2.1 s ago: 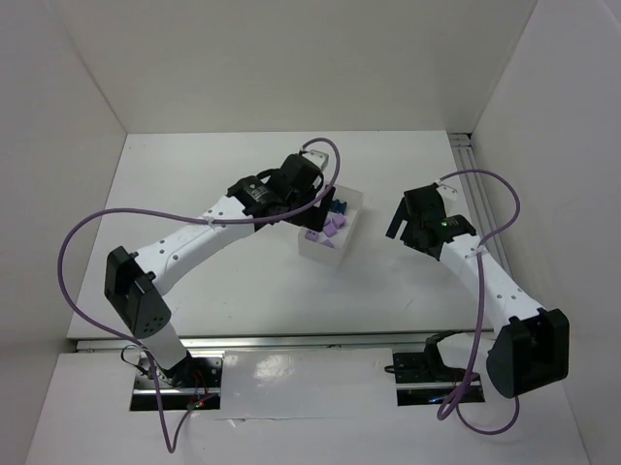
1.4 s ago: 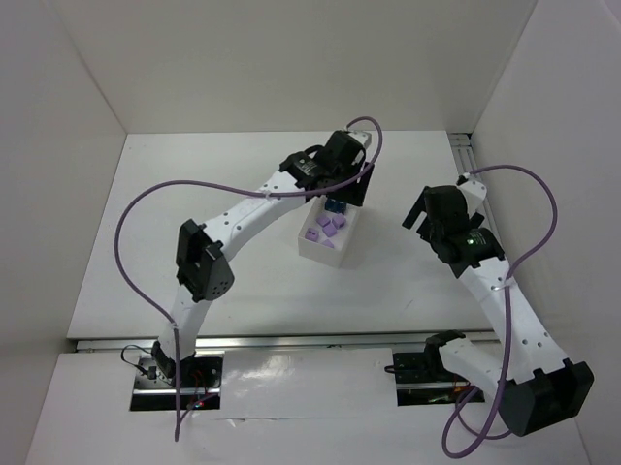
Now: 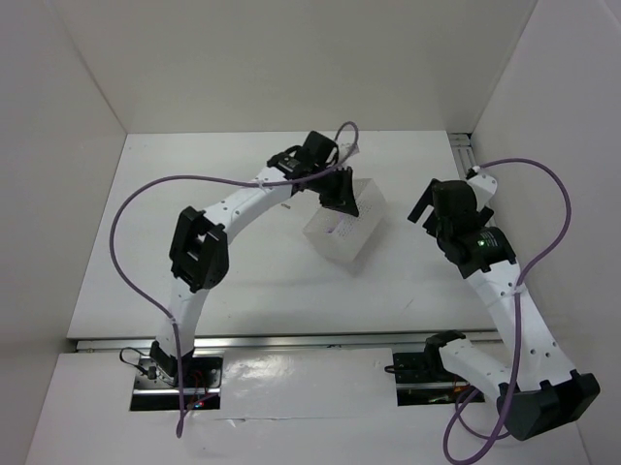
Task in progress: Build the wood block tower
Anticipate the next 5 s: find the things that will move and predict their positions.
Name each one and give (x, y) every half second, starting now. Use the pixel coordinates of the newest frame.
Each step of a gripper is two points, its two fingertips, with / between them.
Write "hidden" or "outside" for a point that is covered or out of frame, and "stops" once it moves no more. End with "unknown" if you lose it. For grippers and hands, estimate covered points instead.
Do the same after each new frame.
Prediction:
white perforated basket: (344, 221) (362, 216) (364, 219) (363, 221) (373, 215) (390, 207) (395, 203) (398, 205) (388, 201) (330, 167) (221, 189)
purple block: (331, 231) hidden hidden hidden hidden hidden hidden hidden hidden (367, 191) (367, 191)
robot's left gripper: (357, 214)/(357, 214) (358, 203)/(358, 203) (355, 208)/(355, 208) (356, 203)/(356, 203) (369, 190)/(369, 190) (379, 192)/(379, 192) (386, 189)/(386, 189) (389, 194)/(389, 194) (378, 202)/(378, 202) (330, 158)/(330, 158) (238, 177)/(238, 177)
robot's right gripper: (422, 210)/(454, 228) (420, 207)/(452, 224) (419, 206)/(451, 224) (419, 206)/(451, 224) (419, 207)/(451, 225) (421, 207)/(453, 226) (421, 207)/(453, 226) (421, 206)/(454, 224) (429, 187)/(463, 206) (431, 185)/(466, 204) (409, 203)/(443, 217)

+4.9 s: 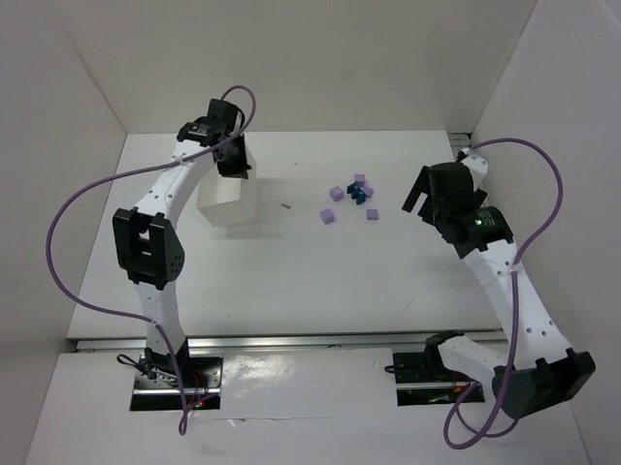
white perforated basket: (227, 188) (183, 197) (175, 198) stops
purple cube: (327, 216) (327, 216) (327, 216) (327, 216) (323, 218) (305, 230) (306, 228) (312, 226) stops
robot's left gripper: (247, 176)/(247, 176) (195, 183)/(196, 183) (179, 186)/(208, 180) (225, 175)/(259, 174) (220, 189)/(255, 188) (218, 193)/(252, 192) (215, 193)/(250, 191) (208, 188)/(243, 183) stops
robot's right gripper: (414, 201)/(448, 216) (367, 217)/(399, 222) (327, 214)/(357, 214) (316, 218)/(338, 216) (318, 217)/(327, 216) (300, 229)/(310, 229) (306, 215)/(329, 216) (321, 186)/(344, 188) (322, 194)/(345, 194) (322, 196)/(338, 195) (319, 198)/(332, 196)

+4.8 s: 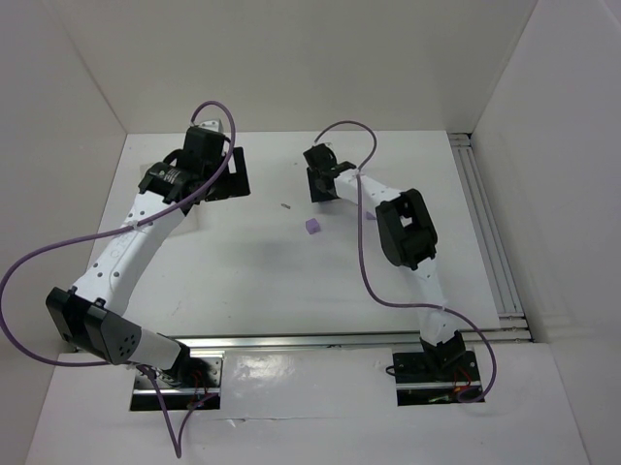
purple cube: hidden (324, 194) (324, 195) (324, 195) (324, 195) (324, 195) (324, 196) (325, 202) (316, 215) (312, 220) (312, 220)
robot's right gripper: (319, 199)/(331, 197) (312, 183)/(329, 182) (314, 189)/(334, 187) (316, 189)/(330, 188) (316, 189)/(330, 189) (317, 189)/(331, 189) (320, 193)/(331, 193) (325, 201)/(335, 200) (308, 213)/(318, 210) (307, 219)/(316, 217) (303, 219)/(321, 214)

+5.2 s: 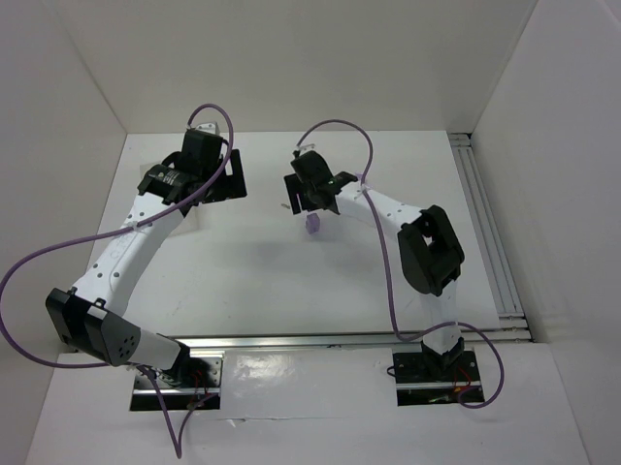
purple cube: (360, 179) (360, 179) (360, 179) (358, 180) (351, 188) (337, 212) (333, 223) stops
robot's left gripper: (205, 194)/(240, 188) (205, 194)/(240, 188) (206, 195)/(240, 189) (206, 195)/(240, 190) (208, 197)/(243, 192) (213, 198)/(247, 194) (218, 200)/(251, 196) (218, 200)/(252, 196) (256, 222)/(263, 221) (287, 230)/(287, 230) (296, 230)/(296, 230)
robot's right gripper: (298, 206)/(320, 200) (356, 165)/(376, 169) (352, 176)/(368, 179) (351, 177)/(364, 179) (352, 177)/(361, 178) (332, 202)/(342, 202) (327, 221)/(337, 220) (326, 215)/(341, 214) (351, 196)/(371, 197) (363, 214)/(385, 217) (366, 217)/(380, 219)

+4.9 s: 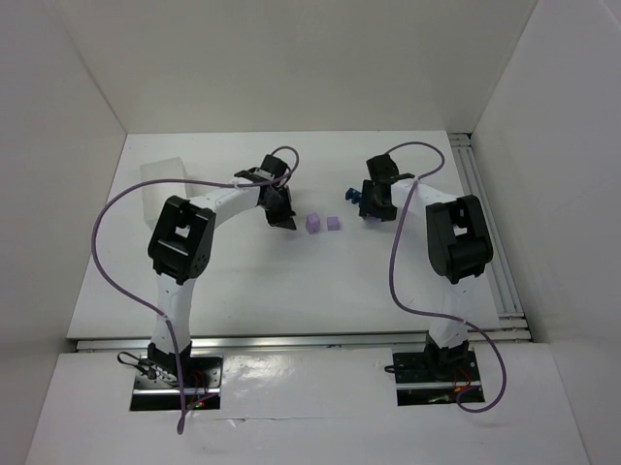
purple triangular block: (372, 215) (372, 217) hidden (335, 214) (333, 217) (333, 219) (333, 220) (336, 208) (338, 201) (336, 200) (343, 200)
robot's left gripper: (295, 228)/(295, 228) (300, 230)/(300, 230) (305, 227)/(305, 227) (307, 223)/(307, 223) (307, 223)/(307, 223) (306, 224)/(306, 224) (304, 225)/(304, 225) (298, 227)/(298, 227) (286, 217)/(286, 217) (285, 219)/(285, 219) (280, 224)/(280, 224)
robot's right gripper: (365, 217)/(382, 219) (368, 217)/(377, 218) (344, 214)/(353, 215) (332, 214)/(342, 214) (330, 216)/(340, 216) (326, 219)/(342, 219) (332, 218)/(349, 217) (331, 197)/(347, 197) (330, 201)/(346, 200) (332, 199)/(342, 198) (340, 192)/(350, 193)

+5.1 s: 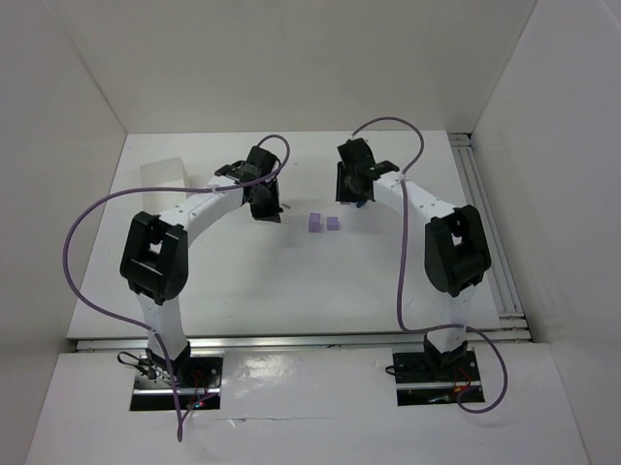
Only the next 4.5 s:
purple triangular block: (344, 201) (333, 218) stops
purple block: hidden hidden hidden hidden hidden (367, 191) (367, 191) (367, 190) (359, 191) (336, 206)
robot's right gripper: (340, 199)/(350, 199) (331, 216)/(341, 216) (330, 219)/(340, 219) (325, 220)/(341, 220) (325, 200)/(341, 200) (357, 181)/(376, 186) (359, 186)/(374, 191) (365, 188)/(373, 191) (370, 175)/(379, 178) (331, 203)/(341, 204)

